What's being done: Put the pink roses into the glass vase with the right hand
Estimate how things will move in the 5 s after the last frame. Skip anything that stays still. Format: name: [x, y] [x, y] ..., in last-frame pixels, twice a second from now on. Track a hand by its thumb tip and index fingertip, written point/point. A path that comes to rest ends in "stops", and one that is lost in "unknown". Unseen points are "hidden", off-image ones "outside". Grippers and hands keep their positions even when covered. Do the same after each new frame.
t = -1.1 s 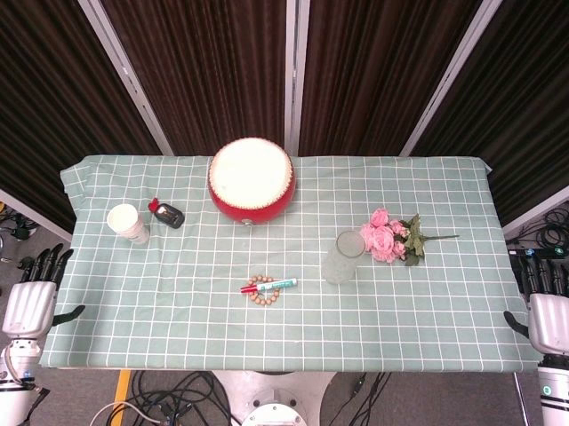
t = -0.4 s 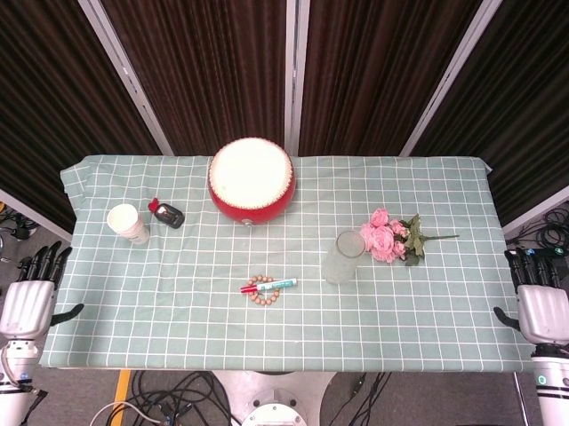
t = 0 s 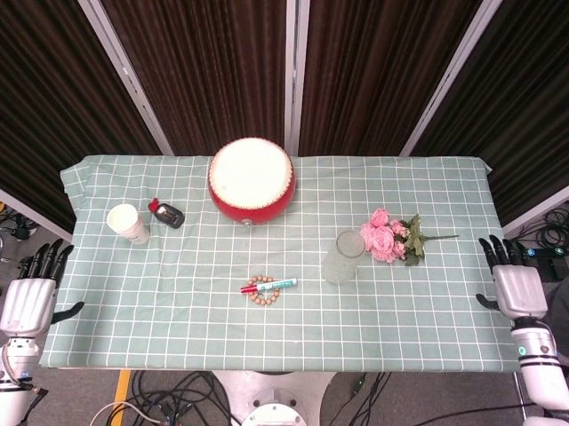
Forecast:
pink rose bouquet: [397, 238] [397, 238] [397, 238] [398, 239] [400, 240] [402, 228] [400, 199] [371, 204] [360, 213] [369, 220] [375, 223]
left robot hand: [83, 304]/[73, 246] [74, 304]/[61, 246] [70, 305]/[56, 248] stops
right robot hand: [477, 296]/[480, 240] [431, 259]/[430, 209] [405, 245]/[402, 204] [401, 241]/[394, 208] [403, 239]/[396, 208] [406, 226]/[400, 195] [406, 196]/[400, 158] [382, 201]/[361, 156] [368, 215]/[337, 163] [365, 227]/[339, 176] [369, 233]/[348, 181]

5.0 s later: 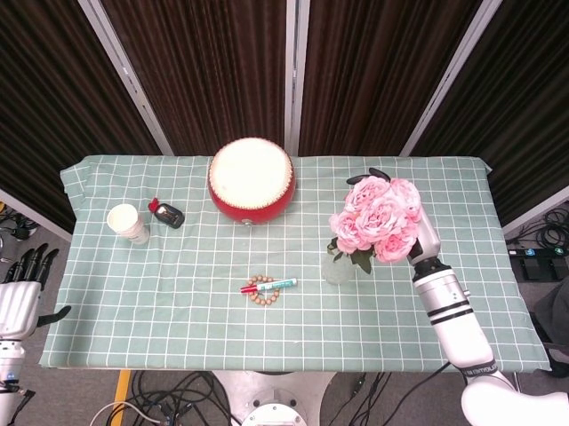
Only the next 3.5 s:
pink rose bouquet: [375, 223] [379, 228] [383, 230] [375, 234] [359, 228] [343, 221] stops
right robot hand: [369, 233]/[348, 181] [372, 238]/[353, 188] [374, 241]/[360, 196] [367, 246]/[355, 204] [356, 250]/[356, 200] [359, 249]/[373, 188] [417, 254]/[440, 190] [479, 268]/[507, 205]

